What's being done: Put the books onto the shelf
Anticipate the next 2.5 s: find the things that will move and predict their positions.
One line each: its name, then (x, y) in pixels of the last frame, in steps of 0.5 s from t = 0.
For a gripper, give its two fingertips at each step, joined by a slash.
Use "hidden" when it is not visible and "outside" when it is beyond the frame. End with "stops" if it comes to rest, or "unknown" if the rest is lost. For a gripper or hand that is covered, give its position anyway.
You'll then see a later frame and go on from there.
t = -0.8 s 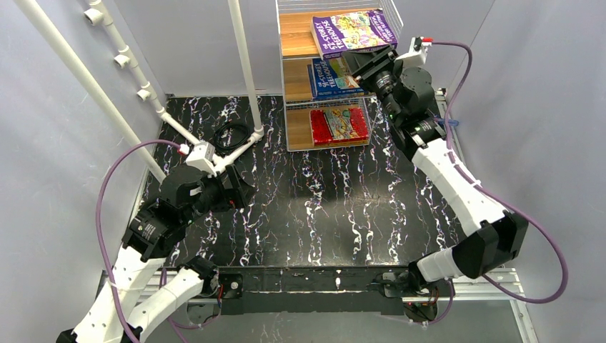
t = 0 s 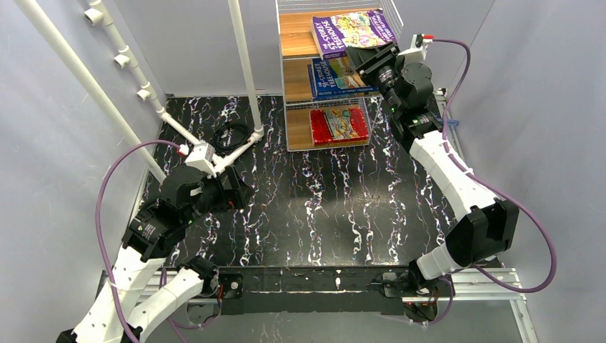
robot's right gripper: (348, 48)/(352, 53) (346, 45)/(349, 50) (347, 41)/(350, 46) (348, 40)/(354, 48) (416, 85)/(448, 95) (403, 158)/(433, 165)

